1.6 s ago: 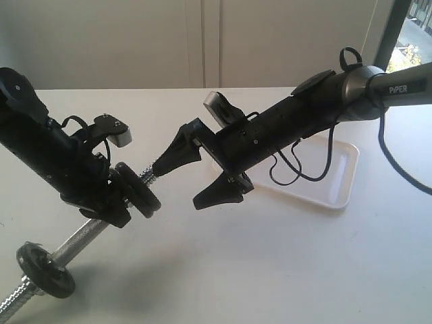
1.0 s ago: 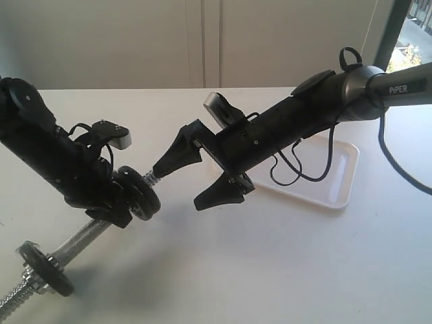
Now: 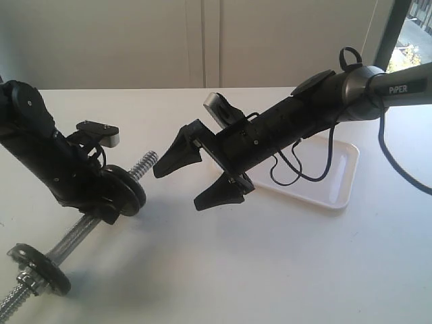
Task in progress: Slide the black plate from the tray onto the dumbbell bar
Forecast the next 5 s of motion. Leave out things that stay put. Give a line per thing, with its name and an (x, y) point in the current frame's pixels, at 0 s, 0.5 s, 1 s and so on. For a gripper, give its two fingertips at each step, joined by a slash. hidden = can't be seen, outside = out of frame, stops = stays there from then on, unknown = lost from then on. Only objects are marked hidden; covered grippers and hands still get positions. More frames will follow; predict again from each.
dumbbell bar: (74, 239) (76, 239) (79, 238) (82, 238) stops
robot's left gripper: (116, 167)/(133, 172) (117, 160)/(135, 163) (116, 165)/(134, 167) (119, 169)/(138, 170) (113, 171)/(147, 173) (86, 156)/(123, 156) (54, 102)/(81, 105) (28, 91)/(31, 92) (32, 92)/(35, 93) (17, 35)/(20, 35) outside
robot's right gripper: (153, 176)/(192, 208) (153, 176)/(192, 208) (153, 176)/(192, 208) (153, 176)/(192, 208) (153, 176)/(192, 208) (153, 176)/(192, 208) (178, 156)/(178, 157) (221, 106)/(221, 106) outside outside outside

